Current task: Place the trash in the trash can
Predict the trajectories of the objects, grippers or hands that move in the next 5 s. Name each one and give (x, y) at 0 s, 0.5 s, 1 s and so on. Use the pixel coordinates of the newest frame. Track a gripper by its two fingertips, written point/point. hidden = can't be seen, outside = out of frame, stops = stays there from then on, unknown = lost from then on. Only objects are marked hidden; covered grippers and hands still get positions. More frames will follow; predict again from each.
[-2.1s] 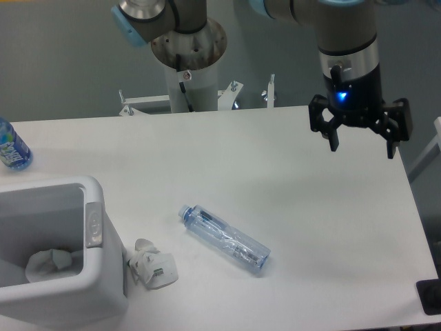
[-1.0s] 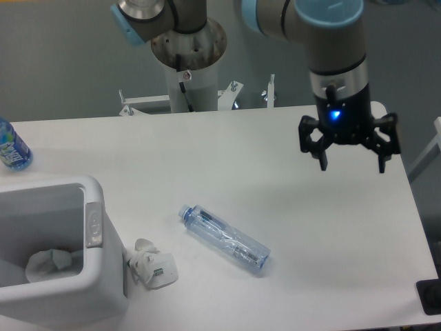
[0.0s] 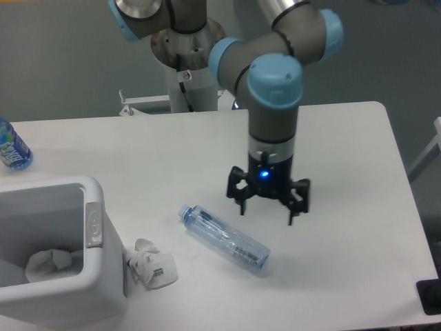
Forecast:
crumpled white wrapper: (154, 266) (154, 266) (154, 266) (154, 266) (154, 266) (154, 266) (155, 270) (166, 268) (170, 270) (179, 267) (186, 263)
gripper: (289, 221)/(245, 213) (231, 240)/(199, 218) (184, 259)/(160, 232) (166, 256)/(143, 231) (162, 257)/(140, 231) (161, 255)/(144, 237) (158, 256)/(148, 246) (156, 250)/(156, 250) (159, 250)/(159, 250) (174, 247)/(174, 247) (177, 237)/(177, 237)

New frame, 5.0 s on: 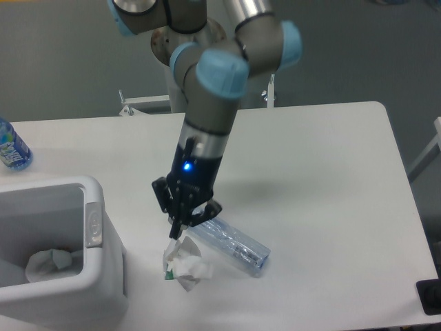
crumpled white wrapper: (186, 263) (163, 238) (62, 207) (48, 227) (54, 262) (58, 262) stops
gripper: (177, 237)/(177, 237) (165, 215)/(165, 215) (29, 157)/(29, 157) (24, 185)/(20, 183) (53, 201)/(1, 173) (175, 211)/(116, 204) (255, 217)/(214, 238) (269, 235)/(236, 258) (272, 245)/(243, 268) (276, 244)/(249, 269) (275, 249)/(249, 273)

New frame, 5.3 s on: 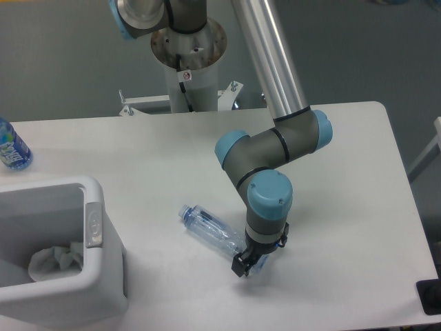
clear plastic bottle: (226, 239) (227, 233) (228, 230) (229, 229) (251, 239) (225, 232) (174, 231) (90, 241) (52, 260) (39, 271) (39, 271)
gripper: (274, 248)/(248, 272) (270, 252)/(250, 270) (268, 254)/(251, 269) (268, 254)/(253, 268) (300, 263)/(281, 279) (296, 255)/(267, 266) (226, 259)/(184, 263) (121, 272)/(74, 272) (94, 279)/(21, 277) (141, 261)/(61, 260) (264, 231)/(194, 243)

